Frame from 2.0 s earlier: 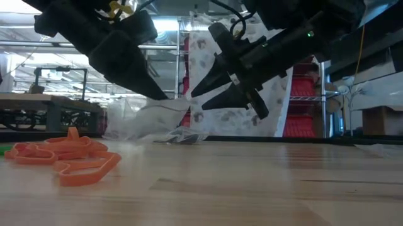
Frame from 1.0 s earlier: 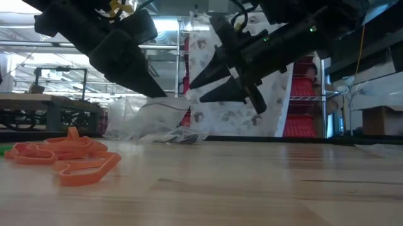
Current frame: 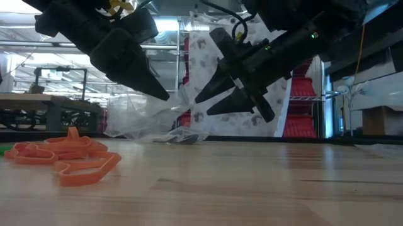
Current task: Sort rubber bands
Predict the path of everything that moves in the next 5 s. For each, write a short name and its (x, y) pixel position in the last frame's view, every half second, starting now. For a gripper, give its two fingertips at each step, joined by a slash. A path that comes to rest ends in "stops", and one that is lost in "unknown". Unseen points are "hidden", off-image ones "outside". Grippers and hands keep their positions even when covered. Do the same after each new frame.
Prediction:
clear plastic zip bag: (145, 116) (147, 116) (147, 116) (147, 115) (147, 114) (149, 98) hidden hidden hidden hidden hidden
robot's left gripper: (168, 99)/(168, 99) (169, 98)/(169, 98) (169, 98)/(169, 98) (169, 97)/(169, 97) (169, 97)/(169, 97) (169, 61)/(169, 61) outside outside outside outside outside
robot's right gripper: (197, 103)/(206, 113) (196, 100)/(205, 111) (194, 97)/(203, 108) (201, 112)/(211, 122) (197, 107)/(207, 117) (199, 85)/(206, 96) outside outside outside outside outside

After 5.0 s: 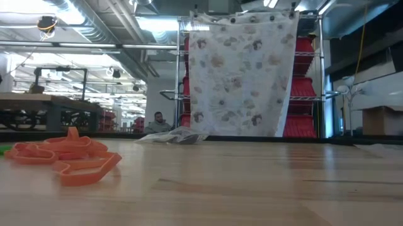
clear plastic zip bag: hidden hidden hidden hidden hidden hidden (154, 3) (157, 4) (159, 6) (160, 6) (173, 10)

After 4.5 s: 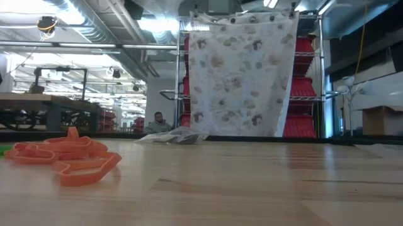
clear plastic zip bag: (160, 6) (173, 10) (186, 14) (178, 8) (166, 4) (164, 5) (162, 15) (155, 40) (150, 41) (150, 38) (151, 42)
robot's left gripper: outside outside (168, 11)/(168, 11) (154, 2)/(154, 2) outside outside outside (153, 41)/(153, 41) (149, 20)/(149, 20) (149, 28)/(149, 28) (148, 29)/(148, 29)
robot's right gripper: outside outside outside outside outside outside outside (193, 11)/(193, 11) (184, 7)/(184, 7) (174, 2)/(182, 11) (163, 18)/(173, 27)

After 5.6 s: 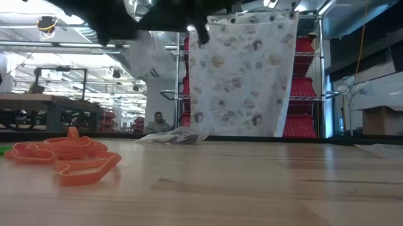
clear plastic zip bag: (152, 47) (156, 53) (154, 44) (151, 40) stops
robot's left gripper: (150, 39)/(150, 39) (155, 37)/(155, 37) (150, 31)/(150, 31) (148, 28)/(148, 28) stops
robot's right gripper: (137, 22)/(137, 22) (135, 37)/(135, 37) outside outside/(169, 13) stops

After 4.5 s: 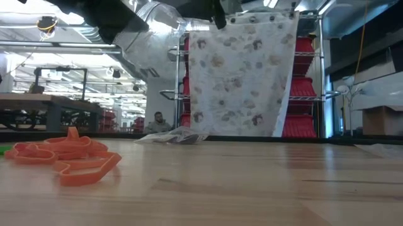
clear plastic zip bag: (150, 38) (150, 38) (150, 38) (154, 32) (160, 19) (161, 16) hidden hidden hidden hidden (144, 53)
robot's left gripper: (148, 28)/(148, 28) (148, 28)/(148, 28) (148, 28)/(148, 28) (149, 22)/(149, 22) (158, 2)/(158, 2) (159, 1)/(159, 1) outside outside outside (140, 27)/(140, 27) (153, 5)/outside
robot's right gripper: outside/(170, 15) outside/(169, 13) outside outside outside outside/(186, 4) outside/(176, 2) outside outside (163, 27)/(163, 27) (161, 42)/(161, 42)

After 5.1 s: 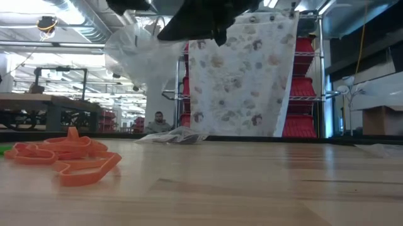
clear plastic zip bag: (144, 53) (139, 44) (133, 35) (131, 31) (131, 29) (143, 30) (156, 33) (159, 38) (159, 35) (158, 28) (155, 9)
robot's left gripper: (149, 9)/(143, 2) outside outside (141, 1)/outside outside outside (158, 16)/(158, 16) (158, 21)/(158, 21) (159, 19)/(159, 19) (155, 17)/(155, 17) (136, 21)/(136, 21)
robot's right gripper: (160, 41)/(160, 41) (151, 23)/(151, 23) (152, 25)/(152, 25) (151, 24)/(151, 24) (151, 25)/(151, 25) (161, 12)/(162, 13) outside/(173, 6) (161, 1)/(172, 10) (167, 19)/(176, 24) (170, 13)/(171, 13) (167, 7)/(167, 7)

